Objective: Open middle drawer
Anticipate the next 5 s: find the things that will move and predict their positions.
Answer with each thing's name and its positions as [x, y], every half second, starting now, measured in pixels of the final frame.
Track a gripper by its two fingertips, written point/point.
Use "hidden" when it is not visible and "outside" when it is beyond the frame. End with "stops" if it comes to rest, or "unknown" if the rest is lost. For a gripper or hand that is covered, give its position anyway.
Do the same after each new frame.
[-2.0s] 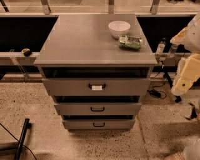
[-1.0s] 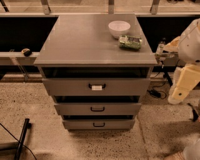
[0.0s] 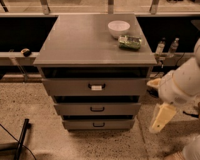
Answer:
robot gripper: [147, 84]/[153, 131] [145, 91]/[150, 137] [136, 101]/[141, 144] [127, 105]/[128, 144] [125, 102]/[125, 139] [120, 102]/[122, 137] [116, 102]/[119, 136] [117, 101]/[121, 133] [117, 98]/[126, 128] [121, 98]/[129, 127] [124, 98]/[132, 126]

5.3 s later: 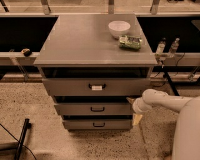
gray drawer with black handle: [97, 107] [97, 107] [97, 107] [97, 107] [97, 108] [97, 110] [97, 112] stops
robot gripper: [127, 98]/[134, 125] [125, 99]/[131, 123] [124, 100]/[129, 121] [123, 102]/[126, 118] [123, 103]/[126, 121] [123, 107]/[128, 130] [124, 114]/[129, 140] [121, 114]/[127, 140] [116, 110]/[122, 133] [113, 104]/[118, 123] [115, 106]/[117, 114]

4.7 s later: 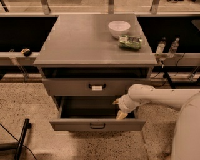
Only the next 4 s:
gray drawer with black handle: [97, 114] [97, 114] [97, 114] [97, 115] [97, 116] [97, 120] [97, 123] [97, 126] [97, 126]
robot gripper: [113, 103]/[117, 120] [117, 108]/[117, 112] [119, 112]/[120, 113] [121, 116]/[122, 117] [121, 120]/[122, 121] [119, 127]/[121, 128] [119, 134]/[120, 136] [119, 138]/[120, 140] [117, 136]/[118, 138]

